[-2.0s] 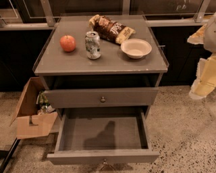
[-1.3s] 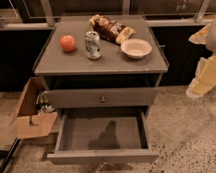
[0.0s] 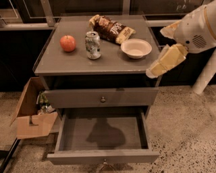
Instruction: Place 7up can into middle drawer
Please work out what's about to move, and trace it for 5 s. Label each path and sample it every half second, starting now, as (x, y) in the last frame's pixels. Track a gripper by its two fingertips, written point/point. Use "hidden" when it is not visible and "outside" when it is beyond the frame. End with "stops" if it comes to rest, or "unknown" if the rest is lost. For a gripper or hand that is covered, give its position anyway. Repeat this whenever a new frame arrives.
robot gripper with yellow fingers: (149, 74)/(162, 31) (141, 70)/(152, 29) (133, 67)/(141, 26) (129, 70)/(139, 31) (118, 74)/(128, 41) (106, 74)/(117, 39) (99, 73)/(111, 37) (100, 70)/(112, 35) (100, 65)/(112, 30) (100, 60)/(111, 27) (97, 59)/(107, 27)

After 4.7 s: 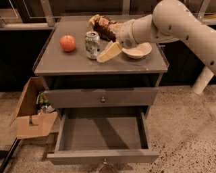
silver and green 7up can: (93, 45) (93, 45) (93, 45) (93, 45) (93, 45) (93, 45) (93, 45) (93, 45) (92, 45) (93, 47) (97, 51)
robot gripper with yellow fingers: (100, 59)/(110, 26) (96, 58)/(106, 27) (92, 57)/(102, 26) (89, 55)/(99, 25) (89, 54)/(98, 25) (88, 56)/(98, 29) (87, 54)/(96, 33) (87, 50)/(93, 36) (86, 51)/(92, 37) (87, 53)/(93, 39) (91, 57)/(96, 42)

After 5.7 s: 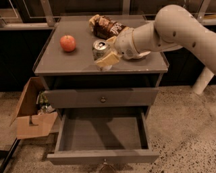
silver and green 7up can: (102, 55) (104, 64) (104, 70) (105, 77) (105, 87) (105, 97) (106, 102) (108, 107) (111, 112) (116, 119) (120, 125)
robot gripper with yellow fingers: (96, 63)/(101, 46) (97, 73)/(103, 53) (96, 78)/(103, 58) (97, 85)/(105, 65) (98, 94)/(105, 75) (98, 104)/(105, 86) (100, 109)/(106, 92) (101, 114)/(107, 97) (105, 119)/(110, 103) (109, 124)/(114, 110) (114, 130)/(120, 117)

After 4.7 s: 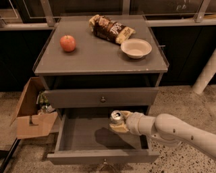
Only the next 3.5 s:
silver and green 7up can: (117, 121) (120, 127) (120, 129) (120, 131) (120, 131) (120, 131) (120, 131) (120, 135)
robot gripper with yellow fingers: (111, 126)/(116, 112) (114, 132)/(120, 118) (114, 134)/(120, 121) (114, 135)/(120, 122) (114, 135)/(120, 122) (115, 135)/(120, 123) (115, 135)/(120, 123) (115, 141)/(124, 119)

